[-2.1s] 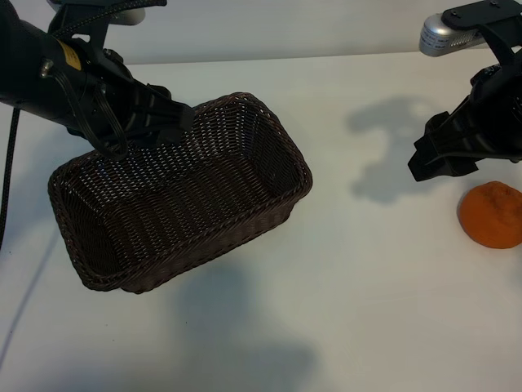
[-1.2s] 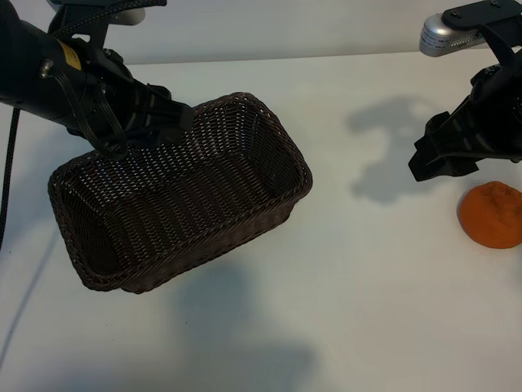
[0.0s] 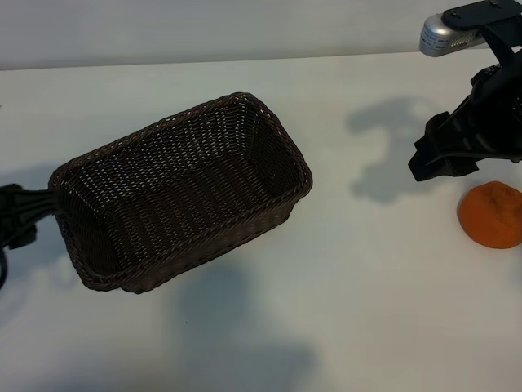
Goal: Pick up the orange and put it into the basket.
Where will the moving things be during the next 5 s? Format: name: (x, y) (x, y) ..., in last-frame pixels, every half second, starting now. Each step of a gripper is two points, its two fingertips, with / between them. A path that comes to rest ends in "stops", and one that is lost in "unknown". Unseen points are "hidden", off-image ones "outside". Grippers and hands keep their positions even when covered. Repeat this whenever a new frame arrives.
dark brown wicker basket: (180, 193) (180, 193) (180, 193) (180, 193) (180, 193) (185, 191) (196, 184) (210, 170) (231, 148) (253, 126) (277, 118)
robot's left gripper: outside/(24, 221) outside/(32, 214) (30, 244)/(68, 226) (59, 243)/(96, 226) (76, 247)/(110, 230) (86, 247)/(114, 234) (99, 238)/(110, 232) (84, 208)/(93, 203) (76, 180)/(85, 174) (115, 160)/(125, 157) (186, 120)/(195, 117)
robot's right gripper: (418, 171)/(458, 157) (418, 171)/(458, 158) (417, 172)/(456, 159) (418, 179)/(457, 166) (418, 179)/(457, 166) (418, 179)/(457, 166) (418, 179)/(457, 166) (418, 179)/(457, 166) (418, 180)/(458, 167) (420, 182)/(459, 169) (423, 185)/(463, 171)

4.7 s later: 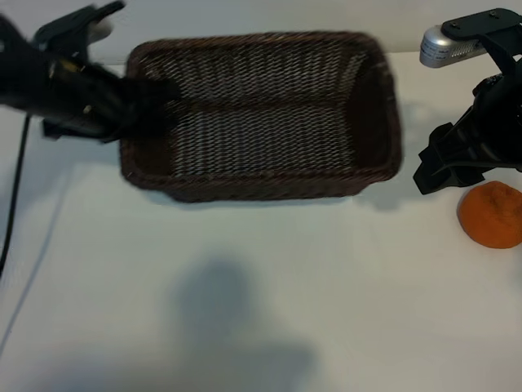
dark brown wicker basket: (262, 117) (289, 119) (287, 154) (287, 156) stops
robot's left gripper: (156, 128)/(165, 125) (191, 131)/(199, 128) (197, 157)/(205, 155) (199, 160)/(207, 158) (190, 166)/(221, 157) (183, 150)/(219, 140) (147, 133)/(187, 126) (24, 130)/(68, 122) outside outside outside

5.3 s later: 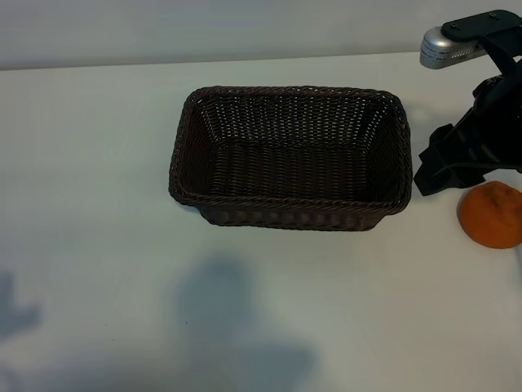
orange: (493, 215) (493, 215) (493, 215) (493, 215) (493, 215) (493, 215) (493, 215) (493, 215) (500, 205) (511, 190) (515, 176)
robot's right gripper: (424, 186)/(463, 172) (423, 186)/(463, 171) (424, 186)/(463, 172) (424, 186)/(463, 172) (429, 180)/(470, 167) (465, 163)/(512, 154) (483, 185)/outside (479, 191)/outside (472, 212)/(513, 210) (492, 214)/(499, 213) outside

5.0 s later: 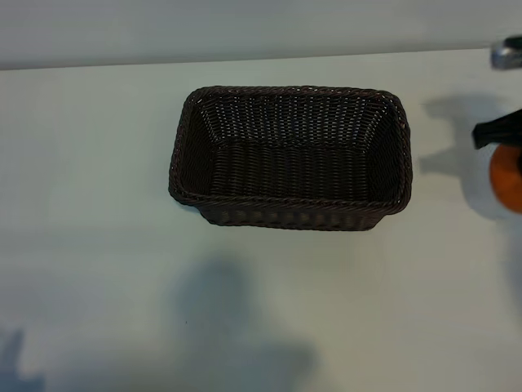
orange: (520, 176) (456, 168) (391, 159) (350, 157) (338, 164) (326, 170) (324, 173) (322, 176) stops
robot's right gripper: outside (520, 138)/outside (405, 122)/(411, 120) (341, 137)/(346, 135) (328, 143)/(333, 142) (325, 161)/(329, 159) (322, 175)/(337, 168) (314, 185)/(354, 166) (301, 124)/(339, 107) (346, 92)/(386, 77) (520, 49)/outside

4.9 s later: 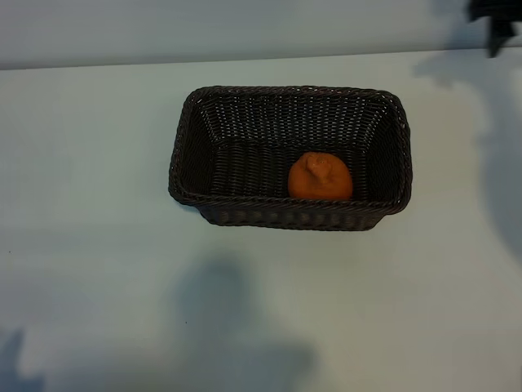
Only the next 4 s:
robot's right gripper: (501, 51)/outside outside outside outside outside outside outside outside unknown

